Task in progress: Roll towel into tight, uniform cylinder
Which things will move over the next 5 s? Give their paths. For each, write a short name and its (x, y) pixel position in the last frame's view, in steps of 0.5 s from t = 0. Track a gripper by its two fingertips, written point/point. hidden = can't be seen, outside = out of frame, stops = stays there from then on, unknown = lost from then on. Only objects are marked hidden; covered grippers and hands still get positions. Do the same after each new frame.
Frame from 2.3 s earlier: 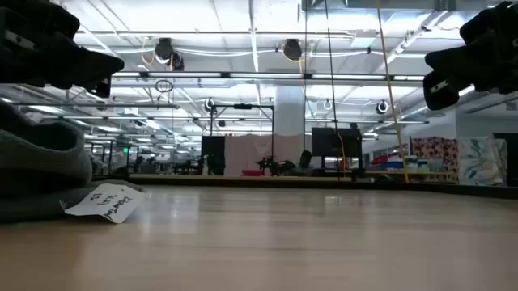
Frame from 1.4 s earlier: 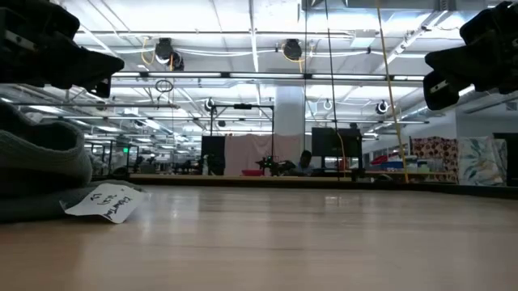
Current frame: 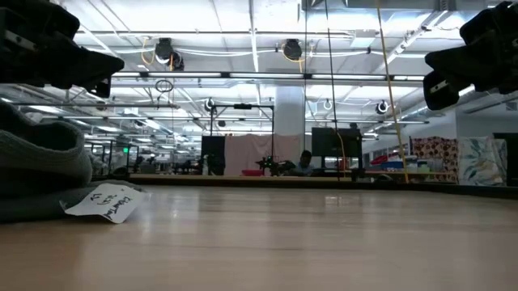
robot's left gripper: (123, 66)/(120, 65) (123, 66)/(120, 65) (123, 66)/(120, 65) (123, 66)/(120, 65) (125, 63)/(123, 62) outside outside outside (145, 45)/(121, 18) (90, 76)/(22, 29) (62, 125)/outside
robot's right gripper: (426, 60)/(426, 60) (426, 60)/(426, 60) (426, 60)/(426, 60) (426, 60)/(426, 60) (423, 61)/(423, 61) (408, 71)/(408, 71) (407, 51)/(407, 51) (396, 20)/(396, 20) (376, 68)/(376, 68) (368, 87)/(368, 87) (362, 88)/(362, 88)

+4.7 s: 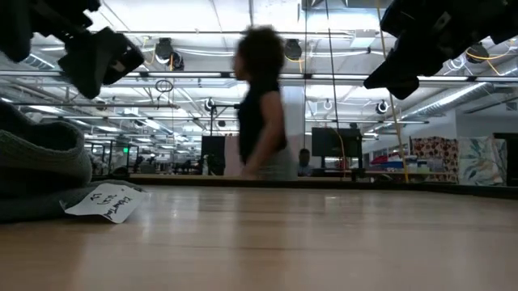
gray waffle-weave towel: (40, 171) (40, 173) (44, 176) (47, 174) (50, 171) (83, 145) (149, 131) (154, 133) (155, 139) (159, 148) (160, 149)
robot's left gripper: (92, 97)/(21, 59) (57, 137)/outside (63, 141)/(60, 141) (97, 128)/(43, 126) (61, 163)/(47, 166) (148, 96)/(147, 97) (203, 36)/(203, 36) (212, 43)/(212, 43) (221, 60)/(221, 60) (160, 106)/(158, 105) (119, 99)/(113, 99)
robot's right gripper: (362, 86)/(362, 86) (361, 85)/(361, 85) (376, 105)/(376, 105) (367, 120)/(367, 120) (346, 104)/(346, 104) (302, 53)/(302, 56) outside/(267, 17) (229, 32)/(241, 52) (237, 69)/(238, 70) (241, 81)/(241, 81) (241, 80)/(241, 81)

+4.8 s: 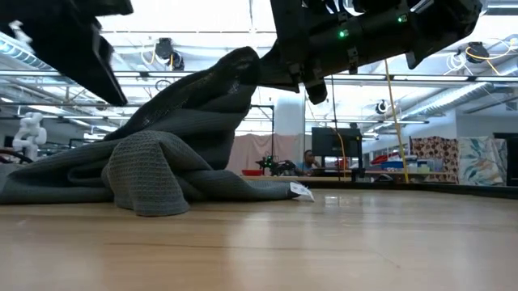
gray waffle-weave towel: (160, 149) (160, 149) (160, 147) (160, 142) (165, 133) (166, 139) (167, 146) (168, 146) (170, 144) (176, 144) (180, 143)
robot's left gripper: (125, 104)/(120, 103) (132, 105)/(129, 112) (126, 109)/(125, 109) (128, 64)/(128, 64) (150, 39)/(150, 39) (166, 41)/(166, 41) (175, 35)/(175, 35) (187, 34)/(187, 34) (188, 33)/(188, 33) (172, 64)/(168, 62) (167, 75)/(160, 70)
robot's right gripper: (241, 81)/(241, 81) (241, 80)/(241, 80) (241, 79)/(241, 79) (246, 88)/(254, 94) outside/(245, 7) outside/(227, 12) (198, 40)/(218, 51) (213, 77)/(223, 80) (219, 80)/(219, 80) (237, 77)/(238, 77) (242, 77)/(242, 77)

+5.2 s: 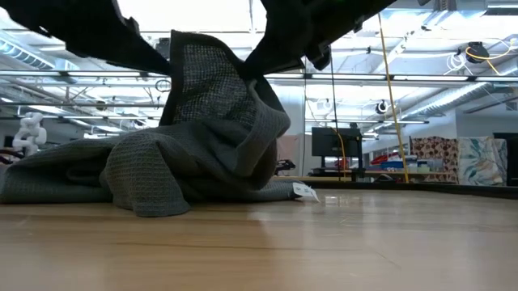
gray waffle-weave towel: (180, 143) (180, 143) (180, 142) (180, 142) (183, 144) (190, 140) (194, 136) (194, 136) (182, 113) (201, 110) (215, 111)
robot's left gripper: (175, 71)/(171, 67) (196, 65)/(196, 65) (202, 42)/(202, 42) (205, 57)/(205, 57) (207, 55)/(206, 54) (183, 100)/(181, 100) (165, 135)/(163, 142) (189, 113)/(189, 113) outside outside (176, 20)/(176, 20)
robot's right gripper: (241, 76)/(241, 77) (246, 83)/(246, 84) (252, 59)/(262, 60) (207, 29)/(228, 37) (215, 54)/(217, 55) (265, 53)/(265, 53) (266, 51)/(266, 51) (265, 50)/(265, 50) (257, 13)/(257, 13) outside outside

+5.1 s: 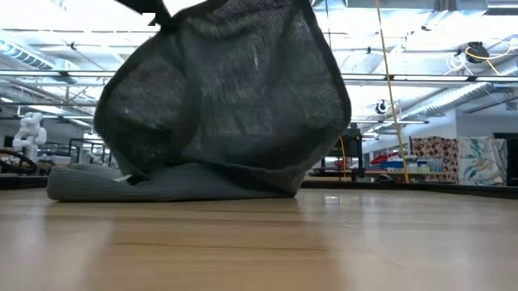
gray waffle-weave towel: (217, 112) (233, 113) (233, 113) (236, 114) (242, 116) (240, 116) (230, 115) (222, 107) (210, 112) (209, 112) (214, 108)
robot's left gripper: (177, 34)/(176, 34) (132, 92)/(125, 98) (132, 127)/(127, 135) (147, 118)/(144, 123) (167, 119)/(164, 120) (169, 136)/(169, 144) (181, 88)/(181, 89) outside outside outside (183, 1)/(183, 1)
robot's right gripper: outside (287, 11)/(287, 11) (286, 12)/(287, 12) (284, 16)/(284, 16) (284, 17)/(284, 17) (284, 17)/(284, 17) (283, 19)/(283, 19) (282, 21)/(282, 21) (279, 38)/(279, 38) (281, 35)/(281, 35) (285, 4)/(285, 5)

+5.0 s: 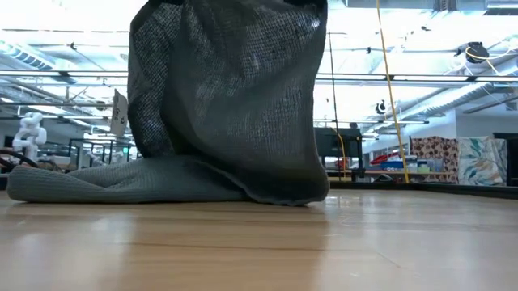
gray waffle-weave towel: (214, 108) (197, 118) (181, 128) (173, 130) (165, 133) (157, 136) (181, 126) (188, 126) (190, 131) (197, 142) (204, 145)
robot's left gripper: (183, 1)/(183, 1) (184, 3)/(184, 3) outside outside outside (187, 1)/(187, 1) (149, 42)/(142, 33) (116, 102)/(106, 87) (162, 82)/(161, 73) (193, 61)/(193, 61) (208, 69)/(208, 69)
robot's right gripper: (285, 4)/(285, 5) outside outside/(237, 13) (209, 19)/(220, 32) (186, 46)/(202, 52) (195, 57)/(196, 57) (223, 34)/(223, 34) (223, 39)/(223, 39) (230, 50)/(230, 50) (251, 73)/(251, 73) (291, 90)/(294, 90)

